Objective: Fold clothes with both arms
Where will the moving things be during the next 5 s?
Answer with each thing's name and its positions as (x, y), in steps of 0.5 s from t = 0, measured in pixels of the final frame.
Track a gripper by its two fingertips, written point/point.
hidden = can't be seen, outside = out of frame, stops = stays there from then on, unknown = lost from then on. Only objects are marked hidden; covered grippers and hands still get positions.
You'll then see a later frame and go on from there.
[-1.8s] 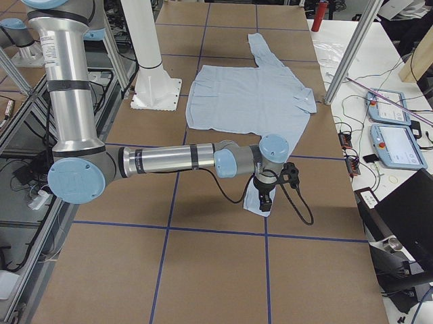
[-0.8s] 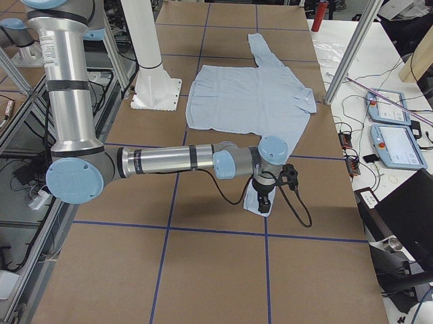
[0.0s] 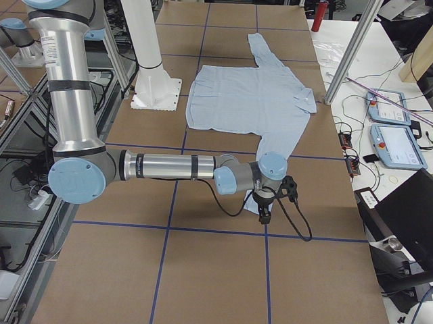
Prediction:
robot's right gripper: (257, 198)/(262, 220) (261, 200)/(263, 220) (265, 198)/(266, 217) (269, 200)/(270, 217) (267, 204)/(268, 220) (266, 208)/(267, 220) (266, 212)/(266, 212) (270, 196)/(270, 196) (274, 153)/(274, 153) (279, 111)/(279, 111) (278, 77)/(278, 77)

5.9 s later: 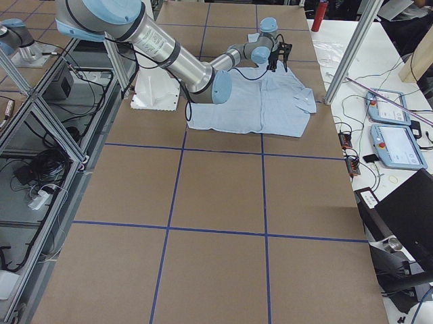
robot's left gripper: outside outside/(247, 1) (255, 12)/(253, 18) (259, 27)/(256, 32) (258, 32)/(257, 36) (258, 33)/(256, 36) (257, 35)/(257, 35) (264, 32)/(264, 32) (263, 48)/(263, 48) (262, 77)/(262, 77) (261, 92)/(261, 92)
robot's right gripper: (275, 69)/(274, 71) (275, 61)/(270, 72) (266, 73)/(260, 86) (261, 88)/(255, 101) (260, 92)/(254, 106) (260, 93)/(254, 107) (260, 92)/(254, 105) (260, 96)/(254, 109) (260, 111)/(255, 125) (261, 122)/(257, 137) (260, 127)/(256, 141)

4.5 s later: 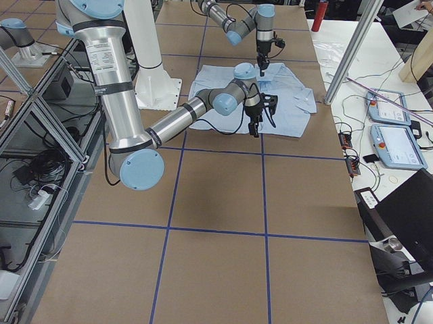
robot's left gripper: (262, 78)/(262, 78) (261, 93)/(261, 93) (259, 96)/(259, 97) (256, 93)/(259, 95) (248, 79)/(251, 81) (247, 69)/(250, 70) (248, 65)/(251, 66) (247, 62)/(250, 63) stops
robot's right gripper: (261, 123)/(257, 137) (260, 127)/(256, 141) (259, 128)/(255, 142) (247, 121)/(243, 135) (216, 113)/(208, 125) (197, 117)/(188, 128) (195, 123)/(187, 132) (193, 124)/(187, 132) (192, 125)/(186, 132) (189, 129)/(189, 129) (192, 125)/(191, 127)

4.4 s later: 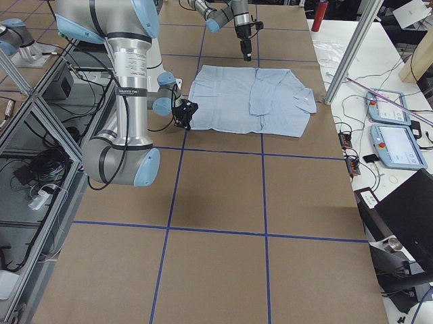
robot's left gripper: (247, 61)/(250, 62) (246, 60)/(249, 61) (246, 60)/(249, 61) (246, 60)/(249, 61) (246, 60)/(249, 61) (240, 59)/(242, 61) (218, 61)/(219, 64) (205, 65)/(207, 69) (201, 67)/(202, 70) stops
robot's right gripper: (190, 128)/(189, 130) (191, 126)/(190, 127) (193, 125)/(190, 128) (194, 126)/(190, 130) (192, 127)/(192, 128) (193, 123)/(193, 123) stops

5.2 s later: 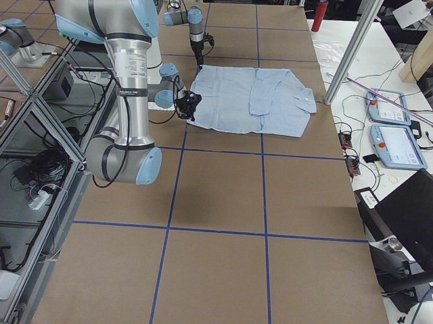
light blue shirt: (250, 101) (250, 101) (250, 101) (250, 101) (248, 99) (246, 97) (247, 96) (257, 98) (266, 100) (269, 101) (271, 101)
robot's left gripper: (199, 65)/(201, 69) (204, 64)/(206, 68) (204, 65)/(206, 69) (205, 67)/(205, 67) (203, 62)/(203, 62) (199, 55)/(199, 55) (202, 51)/(202, 52) (239, 47)/(239, 47) (264, 42)/(264, 42) (280, 53)/(280, 53) (290, 60)/(290, 60)
robot's right gripper: (194, 121)/(194, 121) (194, 121)/(194, 121) (193, 121)/(193, 121) (194, 121)/(194, 121) (193, 118)/(193, 118) (184, 109)/(184, 109) (189, 101)/(189, 101) (223, 91)/(223, 91) (256, 98)/(256, 98) (279, 111)/(279, 111) (285, 120)/(285, 120)

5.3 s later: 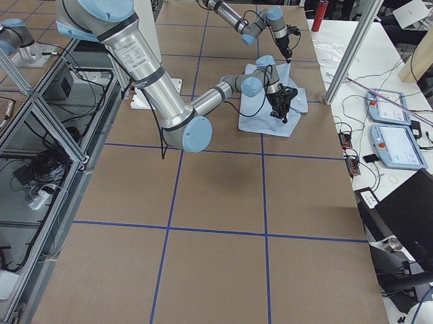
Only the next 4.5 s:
light blue shirt: (271, 101) (271, 101) (271, 101) (271, 101) (271, 101) (270, 101) (255, 104) (239, 106) (230, 108) (222, 109)
robot's left gripper: (289, 63)/(289, 63) (287, 63)/(288, 64) (284, 60)/(286, 62) (284, 60)/(286, 62) (284, 60)/(286, 61) (284, 60)/(286, 61) (271, 62)/(273, 63) (256, 65)/(257, 65) (243, 69)/(245, 70) (234, 73)/(237, 75)
robot's right gripper: (285, 123)/(285, 123) (290, 119)/(285, 124) (270, 113)/(259, 124) (251, 120)/(240, 131) (250, 124)/(239, 134) (245, 126)/(244, 127) (231, 118)/(231, 118) (193, 111)/(193, 111) (168, 110)/(168, 110) (167, 109)/(164, 111)

